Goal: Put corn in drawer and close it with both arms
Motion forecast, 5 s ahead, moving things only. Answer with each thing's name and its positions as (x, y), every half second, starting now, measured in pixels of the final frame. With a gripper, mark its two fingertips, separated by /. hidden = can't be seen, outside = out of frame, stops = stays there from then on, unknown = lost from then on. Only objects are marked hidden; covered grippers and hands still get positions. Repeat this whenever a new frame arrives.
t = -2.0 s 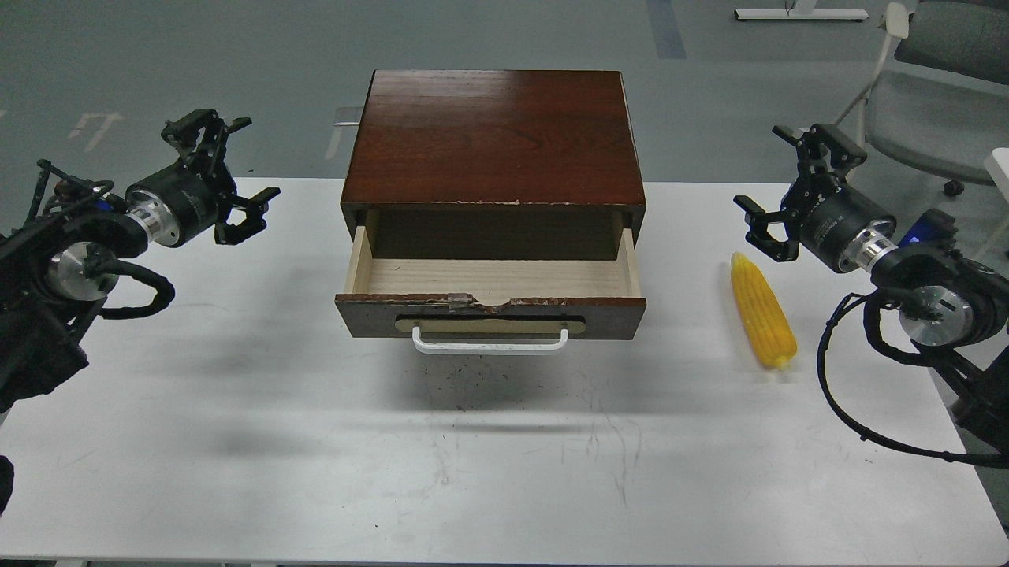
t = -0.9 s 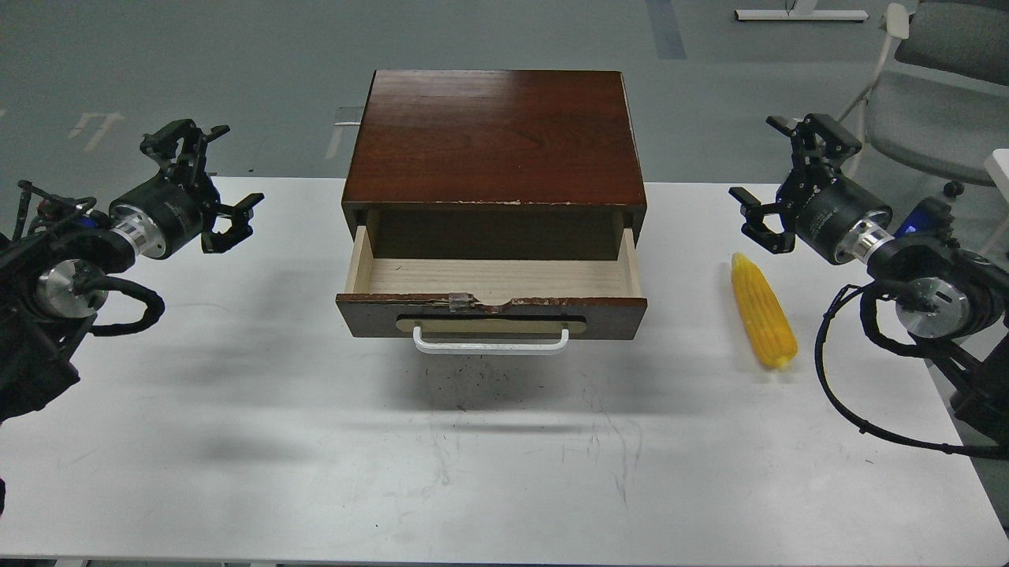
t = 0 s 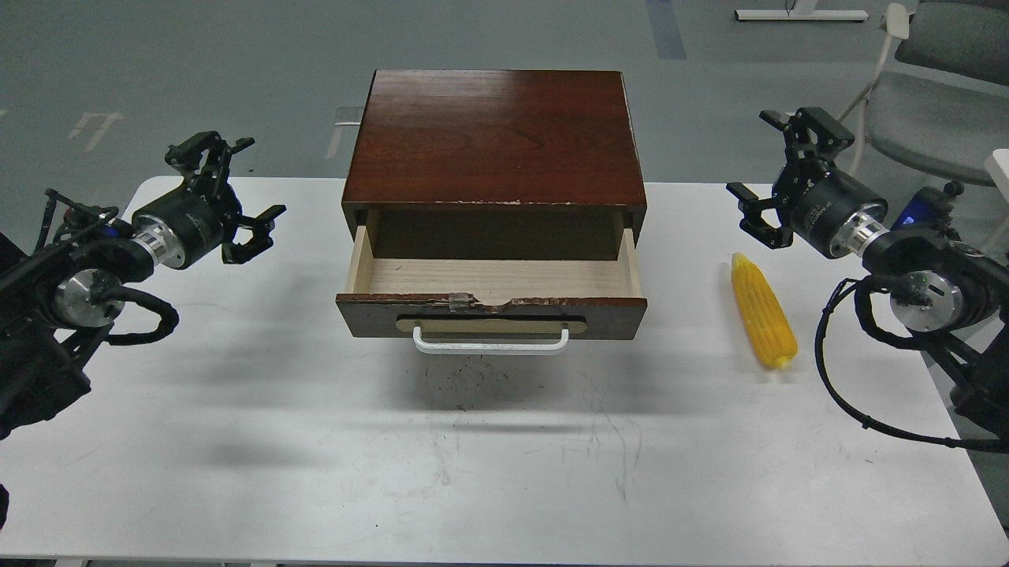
yellow corn cob: (763, 312) (763, 312) (763, 312) (763, 312) (763, 312) (763, 312) (763, 312) (733, 251) (685, 146) (590, 104) (521, 183)
robot's left gripper: (247, 143)/(277, 203) (253, 153)/(282, 213) (259, 148)/(291, 206) (260, 145)/(292, 204) (256, 137)/(290, 196) (265, 141)/(298, 199) (261, 140)/(294, 199) (257, 140)/(290, 199) (257, 139)/(290, 198) (255, 135)/(289, 194) (239, 131)/(274, 190)
robot's right gripper: (765, 118)/(734, 183) (849, 161)/(874, 207) (909, 128)/(926, 180) (854, 218)/(899, 249) (800, 210)/(823, 235) (751, 268)/(809, 267) (737, 294)/(794, 284) (750, 314)/(774, 312) (741, 161)/(741, 161) (556, 127)/(556, 127) (500, 238)/(500, 238)

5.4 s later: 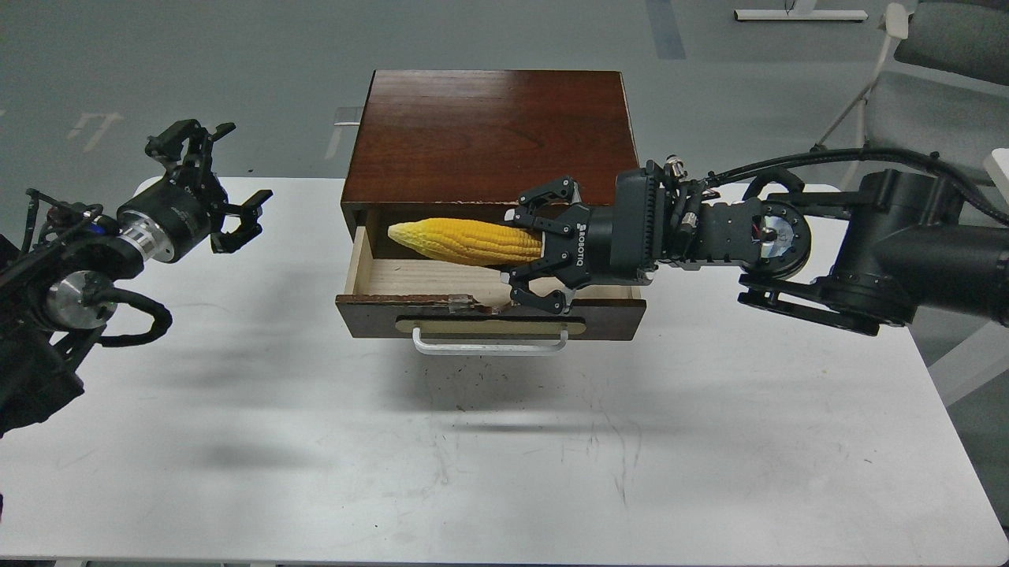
robot's left gripper: (229, 129)/(265, 188) (224, 127)/(260, 187) (215, 123)/(251, 183) (143, 65)/(189, 131) outside/(119, 17) (319, 29)/(289, 12) (393, 193)/(393, 193) (440, 341)/(440, 341) (469, 397)/(469, 397) (474, 395)/(474, 395) (470, 374)/(470, 374)
robot's right gripper: (500, 257)/(500, 253) (487, 305)/(493, 230) (434, 185)/(474, 124) outside (810, 70)/(765, 144) (820, 131)/(778, 198) (854, 154)/(813, 217) (856, 177)/(816, 237) (843, 174)/(805, 234) (850, 182)/(812, 242) (848, 187)/(810, 247)

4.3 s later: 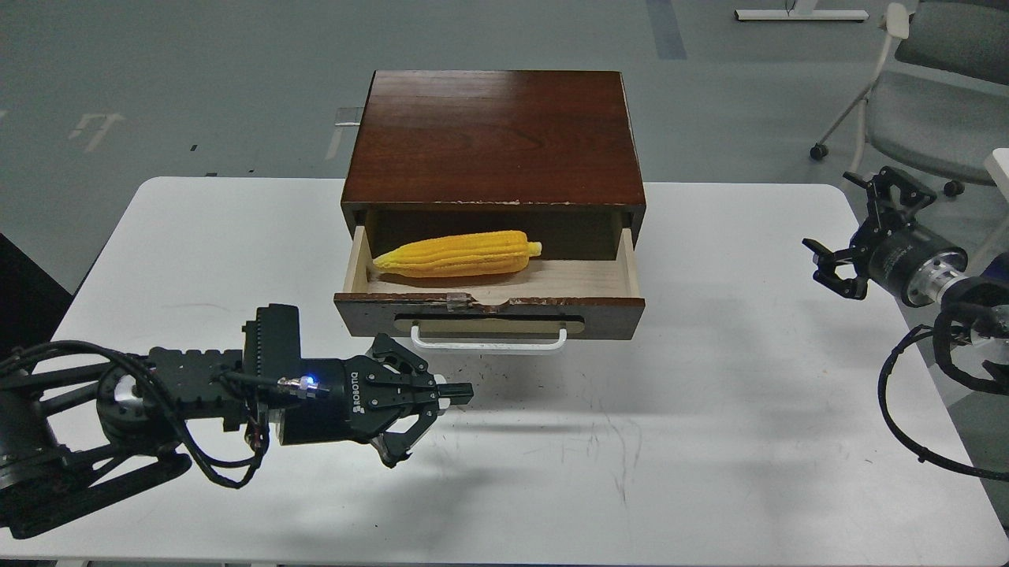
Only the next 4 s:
yellow corn cob: (459, 255) (459, 255) (459, 255) (459, 238) (459, 222) (459, 217) hidden hidden hidden
wooden drawer with white handle: (490, 288) (490, 288) (490, 288) (490, 273) (491, 258) (492, 245) (493, 232) stops
robot's left gripper: (472, 397)/(472, 397) (472, 381)/(472, 381) (454, 361)/(454, 361) (442, 337)/(442, 337) (449, 320)/(449, 320) (462, 297)/(462, 297) (456, 269)/(456, 269) (464, 280)/(464, 280) (361, 84)/(361, 84)
robot's right gripper: (849, 178)/(810, 238) (850, 186)/(812, 246) (845, 188)/(808, 248) (845, 199)/(808, 258) (844, 199)/(807, 258) (844, 202)/(808, 261) (843, 203)/(807, 262) (844, 202)/(808, 262) (842, 192)/(804, 252)

